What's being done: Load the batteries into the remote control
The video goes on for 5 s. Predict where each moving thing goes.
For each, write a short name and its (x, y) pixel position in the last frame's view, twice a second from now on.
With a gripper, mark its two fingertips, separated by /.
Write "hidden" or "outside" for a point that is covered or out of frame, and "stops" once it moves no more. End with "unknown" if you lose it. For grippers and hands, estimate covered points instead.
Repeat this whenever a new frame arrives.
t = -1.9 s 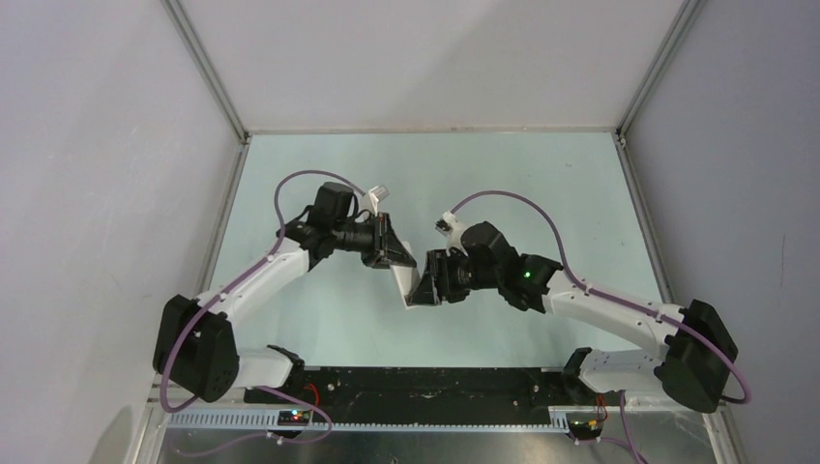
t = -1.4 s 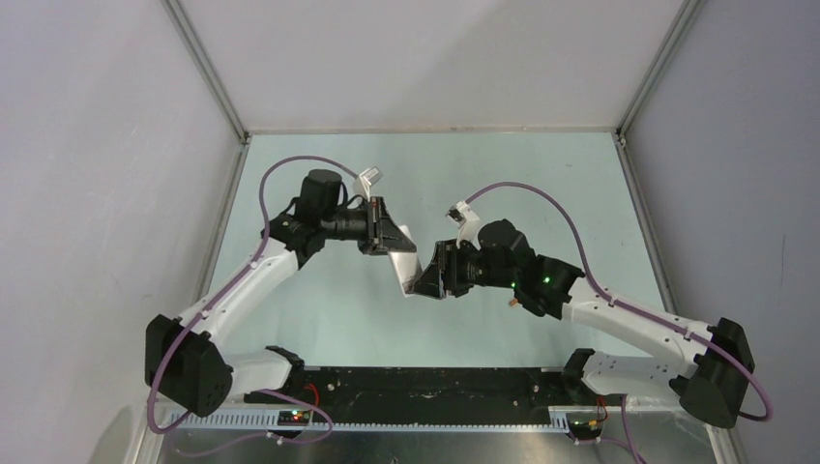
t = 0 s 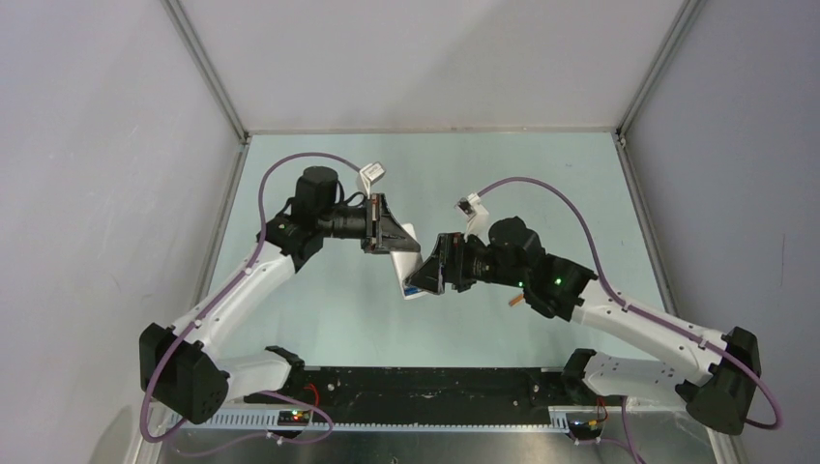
white remote control: (407, 261) (406, 260) (406, 259) (404, 256) (401, 253) (395, 265) (390, 268) (386, 270) (384, 267) (382, 264) (374, 258)
orange battery: (516, 300) (516, 300) (516, 300) (516, 300) (516, 300) (516, 300) (516, 300) (516, 300) (506, 300) (484, 299) (472, 300)
blue battery: (413, 290) (412, 289) (411, 288) (409, 285) (407, 282) (400, 293) (395, 295) (392, 295) (391, 292) (389, 287) (384, 279)
robot's left gripper: (419, 250)/(420, 248) (417, 248)/(419, 248) (416, 247)/(418, 246) (412, 242)/(414, 242) (409, 238)/(412, 238) (404, 252)/(406, 253) (397, 258)/(398, 260) (395, 256)/(397, 259) (395, 254)/(396, 257) (391, 250)/(393, 253) (379, 237)/(381, 240)
robot's right gripper: (407, 280)/(427, 275) (413, 279)/(426, 275) (416, 280)/(421, 279) (414, 277)/(418, 276) (411, 279)/(423, 278) (428, 268)/(445, 270) (492, 285)/(515, 300) (517, 295)/(533, 308) (515, 296)/(521, 300) (484, 293)/(486, 293) (467, 296)/(469, 295)

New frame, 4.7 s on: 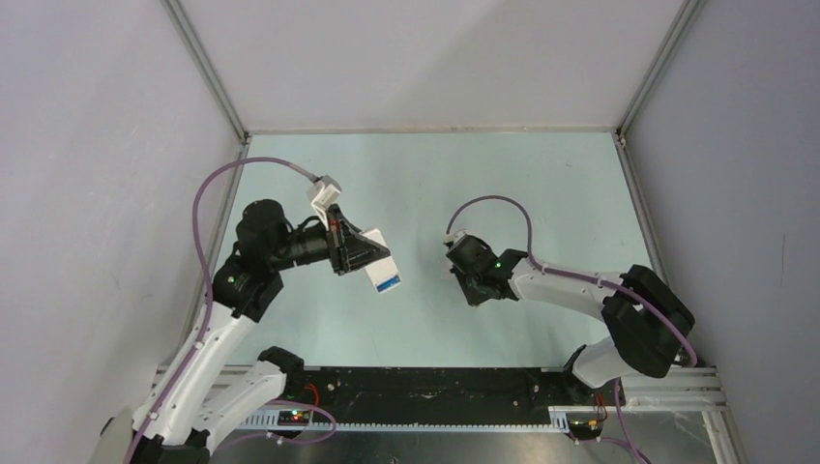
white remote control: (378, 261) (370, 255) (364, 249) (366, 249) (369, 246) stops
blue battery: (387, 283) (382, 275) (378, 268) (381, 269) (385, 267) stops
robot's left gripper: (387, 246)/(389, 249) (375, 234)/(378, 238) (369, 230)/(372, 234) (370, 229)/(373, 232) stops
robot's right gripper: (472, 296)/(474, 295) (464, 300)/(470, 295) (457, 284)/(467, 281) (452, 303)/(463, 317) (457, 290)/(464, 307) (468, 290)/(472, 304) (467, 291)/(471, 311) (471, 292)/(474, 308) (465, 286)/(468, 308) (457, 287)/(462, 311) (452, 284)/(457, 307)

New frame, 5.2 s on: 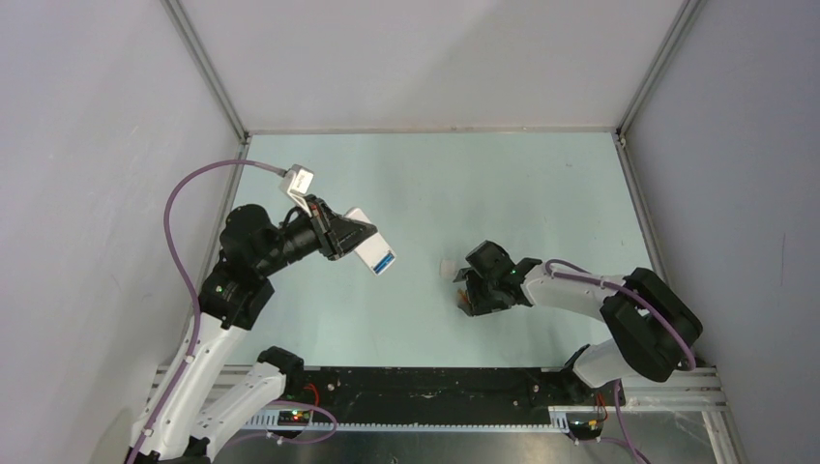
white remote control: (369, 241) (369, 241) (369, 241) (369, 241) (370, 241) (378, 240) (397, 221) (403, 201) (392, 201) (381, 207) (381, 210)
orange battery: (464, 297) (470, 294) (471, 290) (473, 288) (475, 286) (481, 270) (479, 224) (452, 208) (426, 216) (415, 218) (412, 220)
blue battery: (384, 261) (384, 261) (384, 261) (385, 261) (385, 261) (392, 262) (414, 244) (425, 225) (419, 223) (410, 226) hidden
robot's left gripper: (372, 224)/(375, 226) (372, 224)/(375, 226) (372, 224)/(375, 226) (372, 224)/(376, 225) (372, 224)/(376, 225) (377, 227)/(380, 227) (402, 204)/(404, 203) (409, 179)/(409, 177) (389, 186)/(389, 184) (380, 190)/(380, 188) (380, 193)/(379, 191)
robot's right gripper: (457, 282)/(462, 305) (472, 285)/(474, 300) (468, 281)/(470, 296) (470, 286)/(472, 297) (473, 293)/(473, 295) (483, 271)/(484, 272) (489, 223)/(490, 224) (450, 203)/(452, 204) (427, 218)/(429, 218) (417, 215)/(419, 215) (413, 215)/(416, 215)

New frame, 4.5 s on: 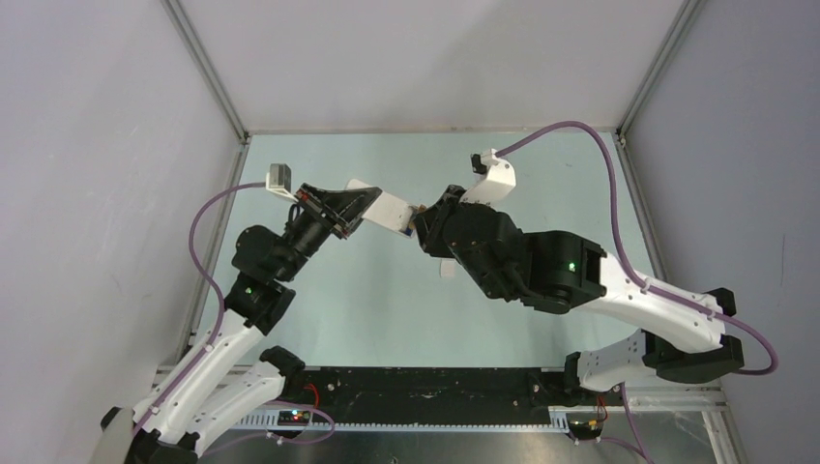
white remote control: (381, 208) (381, 210) (381, 212) (380, 214) (379, 216) (379, 217) (380, 217) (382, 221) (388, 240) (399, 253) (404, 259)
orange battery: (415, 218) (411, 221) (408, 223) (405, 225) (404, 227) (403, 227) (403, 228) (404, 230) (409, 253) (414, 276) (413, 282)
blue battery: (410, 226) hidden hidden hidden hidden hidden hidden (411, 233) (414, 257) (418, 280) (417, 287)
robot's left gripper: (380, 190)/(380, 188) (380, 194)/(379, 192) (379, 196)/(379, 194) (379, 199)/(378, 197) (378, 200)/(377, 198) (378, 201)/(377, 199) (378, 202)/(377, 200) (377, 203)/(376, 202) (389, 223)/(388, 222) (407, 236)/(408, 236) (413, 240)/(413, 241)
robot's right gripper: (416, 215)/(419, 215) (413, 215)/(415, 215) (408, 219)/(411, 220) (407, 225)/(410, 225) (406, 225)/(408, 225) (404, 224)/(409, 225) (402, 226)/(412, 228) (423, 228)/(431, 230) (407, 253)/(430, 255) (404, 266)/(426, 268) (411, 269)/(426, 267)

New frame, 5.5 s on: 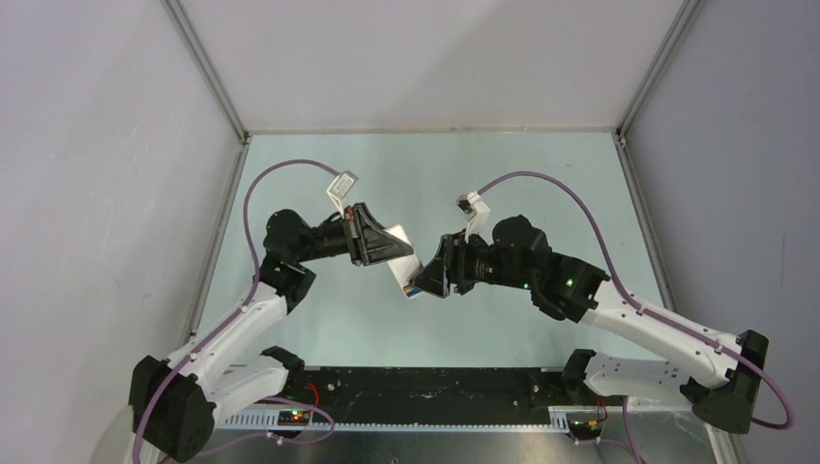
white remote control: (405, 261) (402, 250) (392, 255) (396, 263) (388, 259) (378, 253) (368, 248) (366, 246) (366, 245) (401, 237) (449, 201)
orange battery: (411, 286) (411, 268) (400, 274) (421, 297) (425, 313) (425, 316) (425, 319) (428, 319) (431, 318) (462, 268) (480, 203)
blue battery: (415, 291) (415, 272) (403, 277) (399, 282) (389, 277) (381, 268) (373, 260) (372, 258) (372, 258) (411, 255) (463, 224)
robot's left gripper: (413, 246)/(413, 247) (404, 235)/(406, 234) (392, 245)/(396, 245) (401, 250)/(406, 252) (391, 246)/(396, 247) (376, 234)/(381, 234) (365, 229)/(371, 230) (361, 227)/(367, 228) (361, 226)/(367, 227) (399, 227)/(403, 228) (455, 187)/(457, 185)
robot's right gripper: (410, 280)/(425, 274) (428, 269)/(450, 279) (422, 275)/(435, 285) (415, 277)/(429, 288) (430, 293)/(442, 302) (426, 309)/(436, 319) (428, 315)/(433, 321) (432, 315)/(436, 322) (434, 320)/(434, 320) (471, 266)/(471, 266) (492, 198)/(492, 198)

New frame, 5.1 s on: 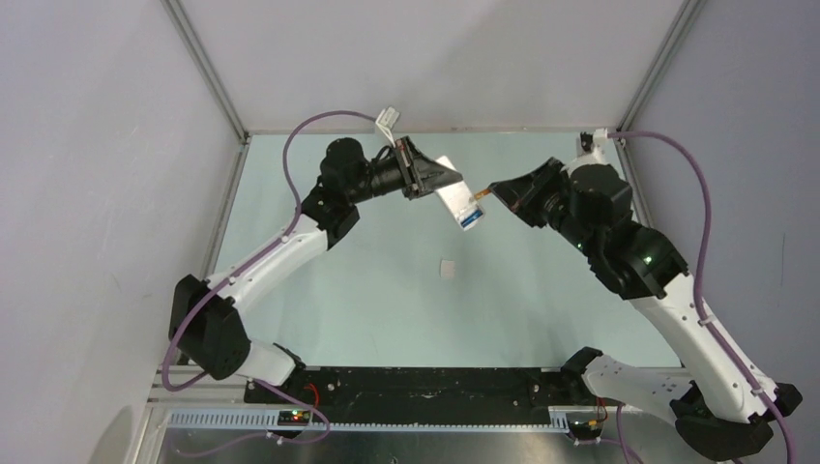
white remote control: (456, 194) (460, 174) (455, 168) (453, 168) (453, 170) (454, 175) (454, 176) (454, 167) (451, 173) hidden hidden
orange battery: (482, 194) (477, 188) (469, 188) (465, 189) (464, 191) (465, 195) (466, 195) (468, 182) (465, 190) hidden hidden
blue battery: (471, 218) (477, 201) (472, 195) (469, 195) (468, 196) (469, 200) (470, 200) (471, 187) (469, 195) hidden hidden
robot's left gripper: (459, 177)/(461, 176) (465, 158)/(465, 155) (461, 151)/(460, 149) (459, 151)/(458, 149) (458, 154)/(457, 152) (459, 158)/(458, 155) (458, 159)/(457, 156) (455, 152)/(454, 148) (453, 161)/(453, 157) (452, 174)/(451, 170) (452, 178)/(451, 174)
robot's right gripper: (495, 186)/(495, 186) (487, 180)/(487, 180) (482, 178)/(482, 178) (475, 179)/(475, 179) (472, 181)/(473, 182) (467, 183)/(475, 186) (472, 184)/(482, 190) (479, 194)/(497, 202) (463, 178)/(502, 174) (430, 211)/(467, 184) (441, 212)/(476, 182)

